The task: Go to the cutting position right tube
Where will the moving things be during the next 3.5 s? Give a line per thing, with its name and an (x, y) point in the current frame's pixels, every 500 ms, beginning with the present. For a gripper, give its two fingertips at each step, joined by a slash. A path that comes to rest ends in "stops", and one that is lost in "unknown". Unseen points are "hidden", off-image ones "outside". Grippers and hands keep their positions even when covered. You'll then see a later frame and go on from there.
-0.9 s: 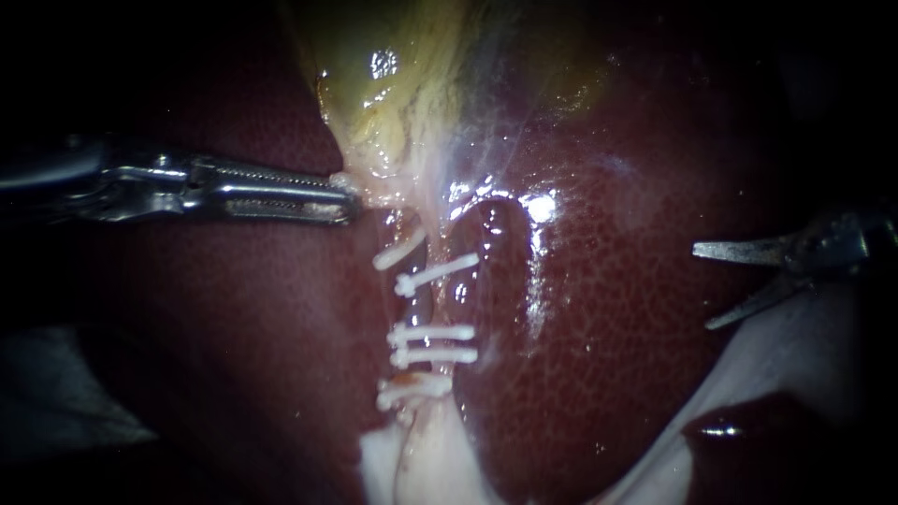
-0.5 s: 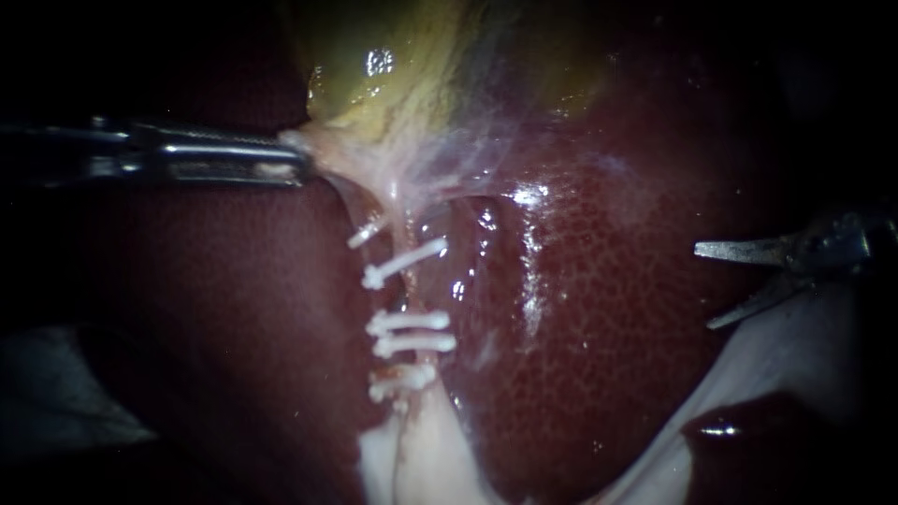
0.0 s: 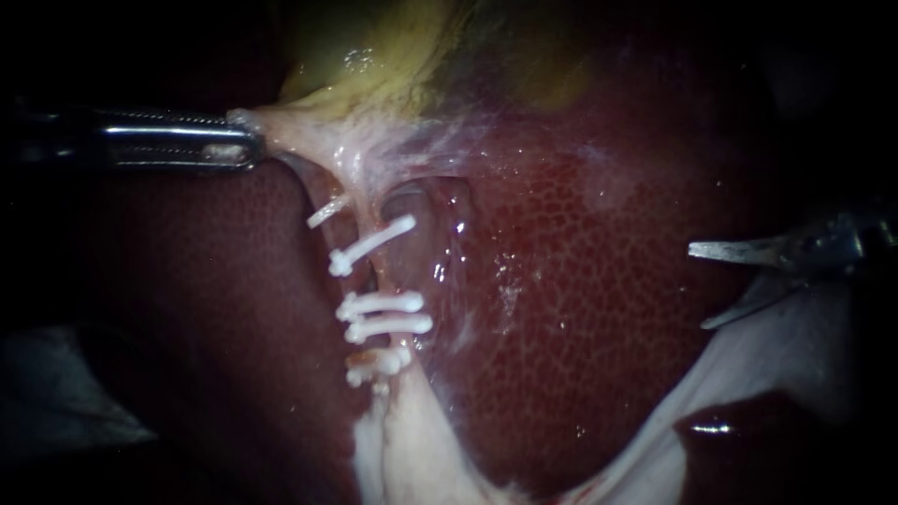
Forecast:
left gripper: (255, 132)/(254, 159) (262, 138)/(260, 164) (266, 143)/(264, 168) (268, 147)/(267, 173) (268, 150)/(267, 176) (271, 149)/(269, 175) stops
right gripper: (689, 248)/(702, 325) (554, 265)/(561, 342) (447, 276)/(449, 348) (428, 262)/(428, 327) (397, 264)/(405, 322) (374, 274)/(373, 328) (338, 275)/(339, 328) (305, 269)/(317, 323)

